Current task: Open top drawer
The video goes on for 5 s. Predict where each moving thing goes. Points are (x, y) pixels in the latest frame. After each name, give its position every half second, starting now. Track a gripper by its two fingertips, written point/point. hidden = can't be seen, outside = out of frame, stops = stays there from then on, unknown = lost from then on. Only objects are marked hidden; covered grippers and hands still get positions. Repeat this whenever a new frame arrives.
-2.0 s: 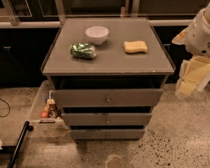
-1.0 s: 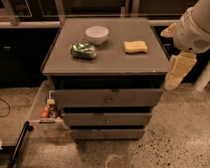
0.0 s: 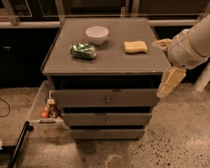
robot gripper with yellow fingers: (152, 44)/(160, 96) (148, 66)/(156, 113) (146, 82)/(155, 126) (145, 90)/(154, 132) (142, 87)/(151, 128) (139, 84)/(147, 124) (137, 83)/(145, 122) (135, 83)/(142, 120) (133, 84)/(139, 119) (131, 83)/(137, 116) (130, 85)/(135, 114)

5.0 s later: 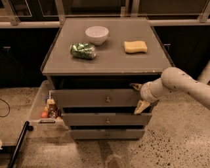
gray wooden top drawer: (107, 91) (107, 92) (107, 93) (107, 93) (107, 94) (107, 95) (107, 96) (107, 96) (107, 97) (107, 101) (107, 107)
robot gripper with yellow fingers: (130, 85)/(135, 114) (129, 87)/(132, 105) (129, 90)/(130, 103) (129, 90)/(130, 103) (129, 91)/(130, 104) (130, 94)/(131, 107) (131, 95)/(132, 108) (131, 96)/(132, 108) (134, 98)/(135, 111) (137, 103)/(138, 118) (139, 114)/(141, 127)

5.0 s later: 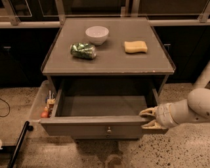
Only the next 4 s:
gray wooden top drawer: (107, 107) (107, 107) (107, 108) (108, 111) stops
robot gripper with yellow fingers: (139, 114)/(141, 127) (139, 115)/(142, 128) (140, 117)/(142, 130) (143, 123)/(145, 137) (144, 125)/(146, 140) (144, 124)/(146, 142) (143, 122)/(148, 146) (143, 107)/(158, 152) (142, 91)/(160, 143)

